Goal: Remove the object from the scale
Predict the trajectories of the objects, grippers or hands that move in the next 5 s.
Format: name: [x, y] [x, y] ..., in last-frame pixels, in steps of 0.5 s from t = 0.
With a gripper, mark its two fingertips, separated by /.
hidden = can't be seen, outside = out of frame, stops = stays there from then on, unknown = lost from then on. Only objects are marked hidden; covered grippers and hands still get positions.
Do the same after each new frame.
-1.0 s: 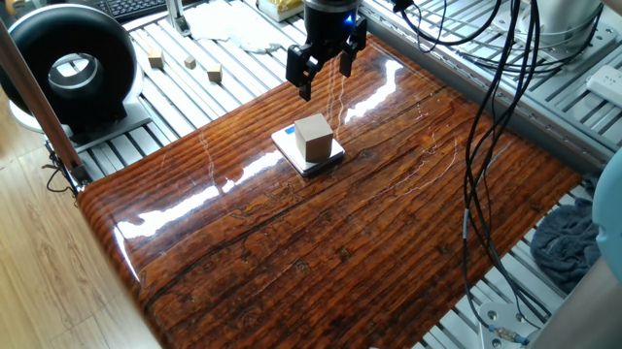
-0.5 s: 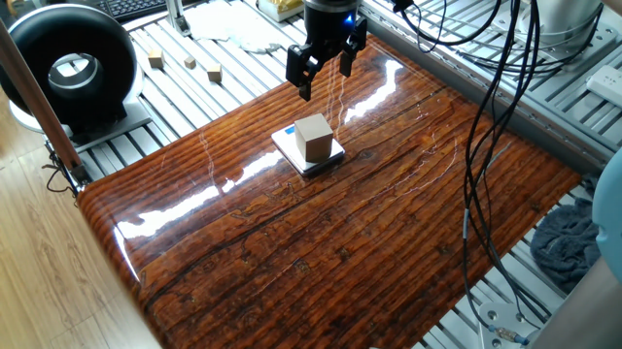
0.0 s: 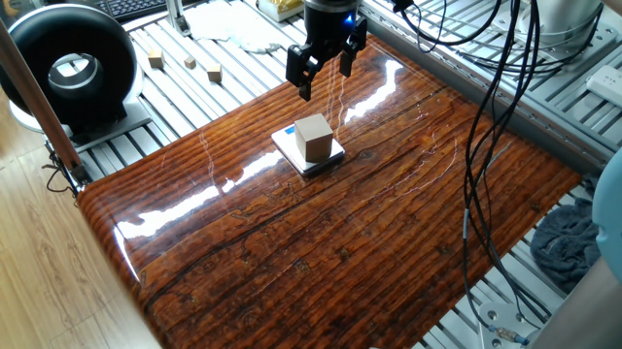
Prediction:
gripper: [306, 97]/[343, 76] [325, 93]/[325, 93] [324, 99]/[325, 99] [316, 98]/[316, 98] [309, 102]/[310, 102] [311, 103]/[311, 103] [314, 104]/[315, 104] [312, 95]/[319, 93] [295, 96]/[322, 87] [289, 106]/[323, 95] [289, 112]/[327, 97]

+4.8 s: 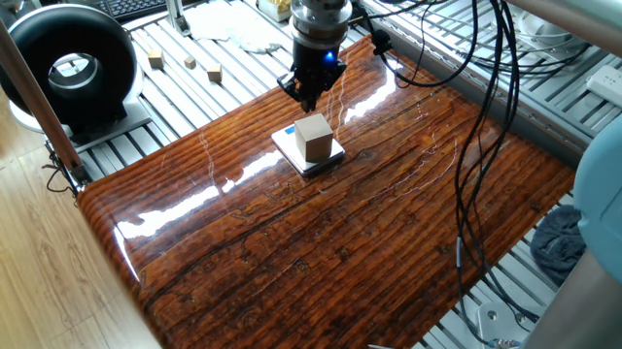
large wooden cube: [314, 138] [314, 138] [314, 138] [314, 138] [314, 138] [314, 138] [315, 137] [300, 132] [267, 138] [259, 147] [246, 160]
gripper: [287, 110]/[327, 96] [289, 114]/[327, 98] [293, 119]/[328, 105] [293, 126]/[327, 111] [291, 130]/[323, 115] [296, 138]/[324, 124] [311, 135]/[312, 135] [304, 126]/[304, 126] [269, 133]/[269, 133] [243, 147]/[268, 137] [231, 152]/[263, 138]

